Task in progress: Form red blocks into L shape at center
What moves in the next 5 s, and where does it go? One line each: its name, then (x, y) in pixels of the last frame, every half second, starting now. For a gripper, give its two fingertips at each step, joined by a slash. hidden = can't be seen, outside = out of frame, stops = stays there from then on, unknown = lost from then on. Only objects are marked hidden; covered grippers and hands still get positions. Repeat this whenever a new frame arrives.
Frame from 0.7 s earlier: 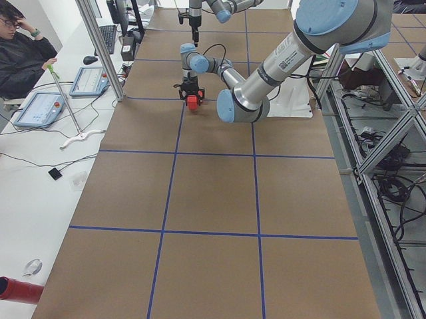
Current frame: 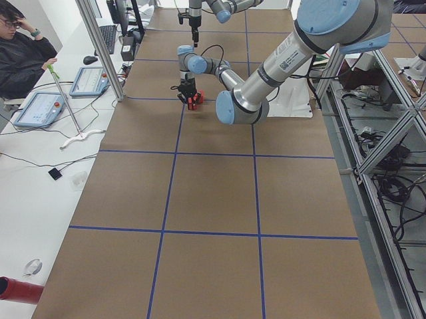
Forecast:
robot's left gripper: (194, 109)/(188, 109) (193, 110)/(193, 110) (193, 107)/(193, 107) (192, 105)/(192, 105) (190, 106)/(190, 106) (187, 109)/(187, 109) (181, 118)/(180, 118) (189, 144)/(183, 136) (184, 162)/(183, 147) (178, 183)/(180, 164) (183, 195)/(184, 174)
robot's right gripper: (195, 47)/(194, 40) (195, 47)/(194, 40) (195, 46)/(194, 40) (195, 46)/(194, 40) (195, 46)/(194, 40) (195, 46)/(193, 39) (191, 39)/(191, 32) (188, 25)/(187, 18) (193, 11)/(192, 5) (199, 4)/outside (206, 4)/outside

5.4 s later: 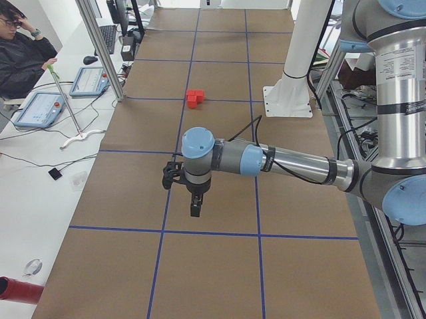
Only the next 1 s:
robot's left gripper: (196, 213)/(199, 190) (205, 229)/(209, 206) (198, 240)/(202, 215)

